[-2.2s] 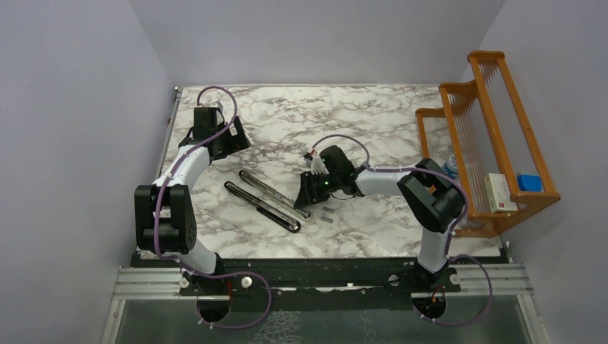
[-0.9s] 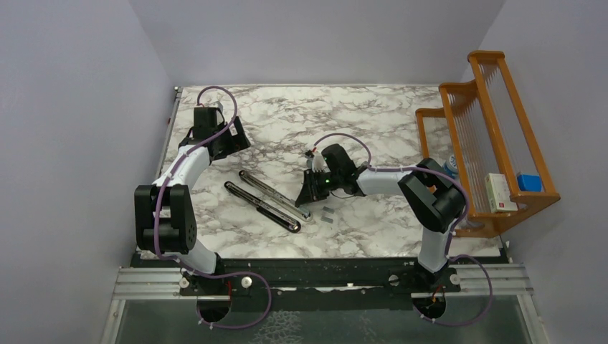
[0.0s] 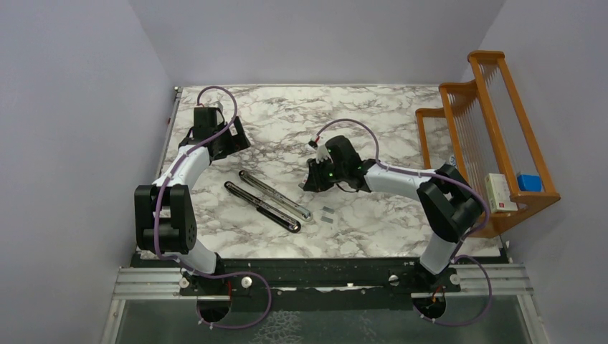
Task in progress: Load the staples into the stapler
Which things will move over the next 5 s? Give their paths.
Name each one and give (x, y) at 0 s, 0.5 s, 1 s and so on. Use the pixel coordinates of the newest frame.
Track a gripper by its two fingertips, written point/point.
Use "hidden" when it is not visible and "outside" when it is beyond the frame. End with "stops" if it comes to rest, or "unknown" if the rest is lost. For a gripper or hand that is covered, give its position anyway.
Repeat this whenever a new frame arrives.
staple strip: (302, 185) (302, 186) (293, 192) (289, 194) (289, 194) (289, 194) (287, 195) stops
robot's left gripper: (226, 152)/(249, 143) (226, 152)/(249, 143) (224, 154)/(247, 145) (218, 151)/(242, 141) (213, 140)/(237, 130) (213, 145)/(237, 135) stops
robot's right gripper: (305, 188)/(307, 187) (305, 189)/(307, 187) (294, 193)/(296, 191) (295, 195)/(296, 193) (295, 195)/(296, 194) (294, 196)/(295, 195) (293, 198)/(294, 196) (293, 201)/(294, 199) stops

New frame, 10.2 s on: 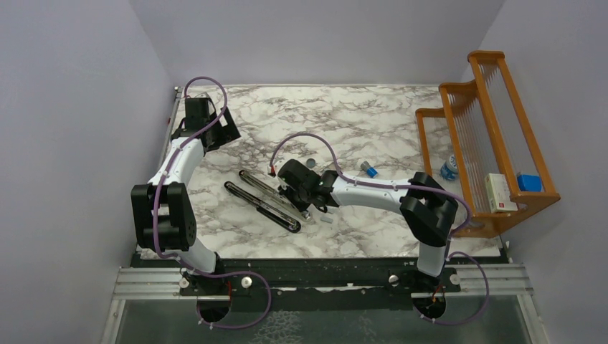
robot's right gripper: (294, 205)/(296, 203) (292, 208)/(298, 201) (287, 203)/(295, 195) (289, 202)/(296, 195) (291, 200)/(297, 195) (291, 202)/(298, 196) (299, 206)/(305, 200) (296, 198)/(305, 190) (310, 207)/(320, 196) (328, 210)/(336, 201) (328, 213)/(333, 206)

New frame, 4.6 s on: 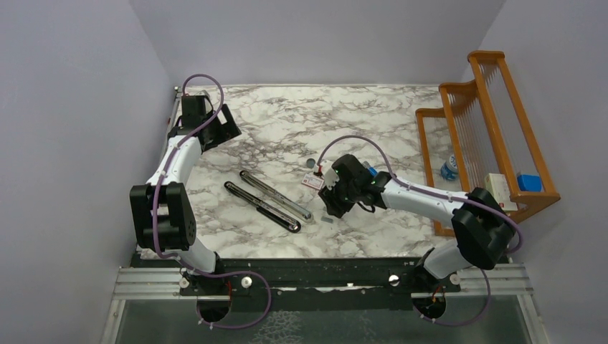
staple strip: hidden hidden (326, 209) (320, 203) (315, 197) (314, 196) (314, 196) (314, 196) hidden hidden hidden
staple strip: (327, 220) (327, 220) (327, 220) (327, 220) (327, 220) (327, 220) hidden hidden hidden (316, 213) (304, 196)
robot's right gripper: (329, 212)/(336, 203) (328, 213)/(333, 206) (329, 211)/(331, 207) (308, 191)/(310, 188) (294, 181)/(297, 177) (318, 201)/(325, 193) (323, 218)/(329, 207) (322, 226)/(325, 216) (325, 222)/(327, 217) (326, 220)/(327, 218) (310, 198)/(311, 197)

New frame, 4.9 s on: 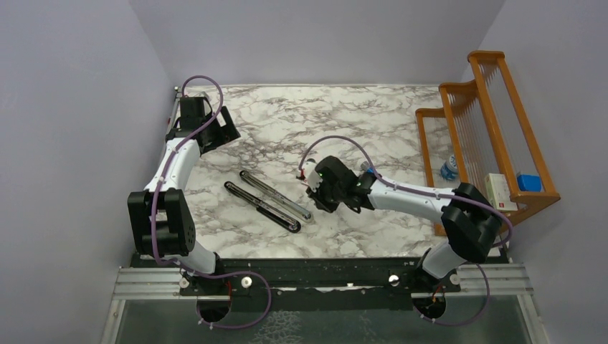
staple strip: (312, 202) (280, 176) (273, 171) hidden hidden hidden hidden hidden (284, 187) (278, 197) (272, 199)
robot's left gripper: (216, 145)/(239, 135) (204, 148)/(229, 137) (202, 148)/(226, 136) (202, 150)/(227, 138) (201, 148)/(226, 136) (203, 147)/(228, 135) (206, 147)/(230, 135) (200, 149)/(223, 136) (205, 155)/(225, 142) (211, 167)/(228, 154) (214, 174)/(230, 161)
robot's right gripper: (318, 206)/(319, 204) (287, 185)/(289, 183) (283, 178)/(285, 176) (282, 178)/(285, 174) (284, 180)/(288, 176) (284, 180)/(287, 177) (285, 180)/(287, 178) (292, 183)/(293, 181) (291, 179)/(293, 177) (287, 211)/(289, 209) (280, 212)/(282, 210)

